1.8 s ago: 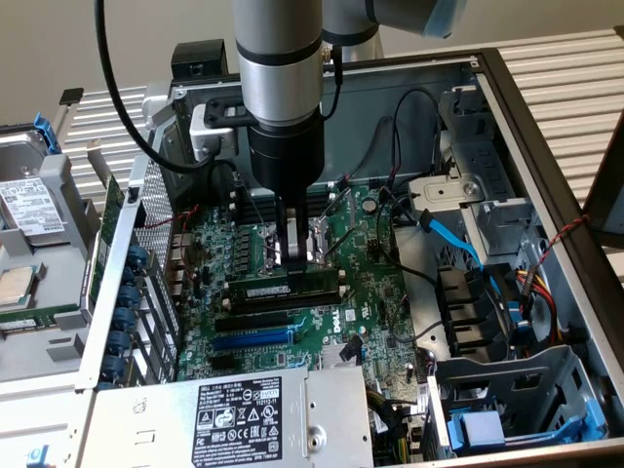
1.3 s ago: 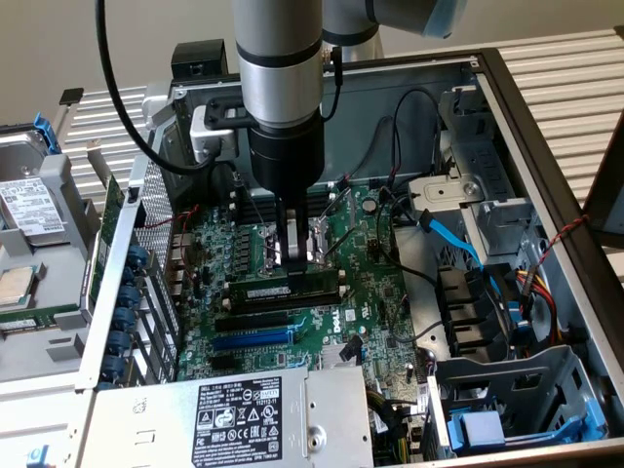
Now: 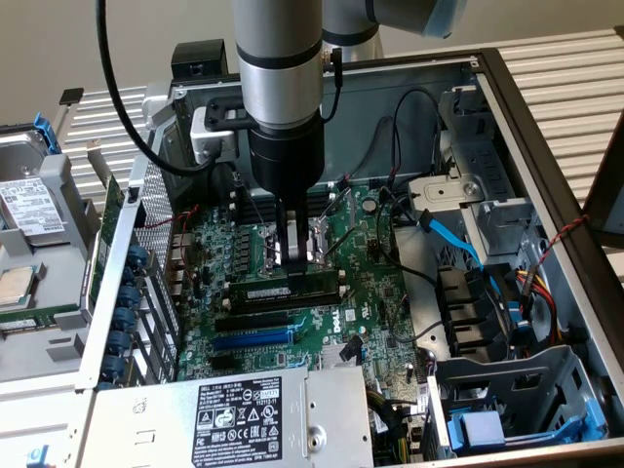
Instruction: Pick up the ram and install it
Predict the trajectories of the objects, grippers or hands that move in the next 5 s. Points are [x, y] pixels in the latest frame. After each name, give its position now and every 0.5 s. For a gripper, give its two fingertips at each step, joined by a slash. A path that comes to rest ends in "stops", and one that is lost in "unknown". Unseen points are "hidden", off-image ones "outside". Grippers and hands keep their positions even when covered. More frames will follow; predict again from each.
black two-finger gripper: [296, 293]/[296, 290] [296, 293]/[296, 290] [297, 296]/[296, 287] [297, 301]/[295, 283] [297, 300]/[295, 281] [297, 299]/[295, 280] [297, 297]/[295, 278] [296, 295]/[295, 276] [296, 292]/[295, 272] [296, 288]/[294, 268] [296, 284]/[294, 265]

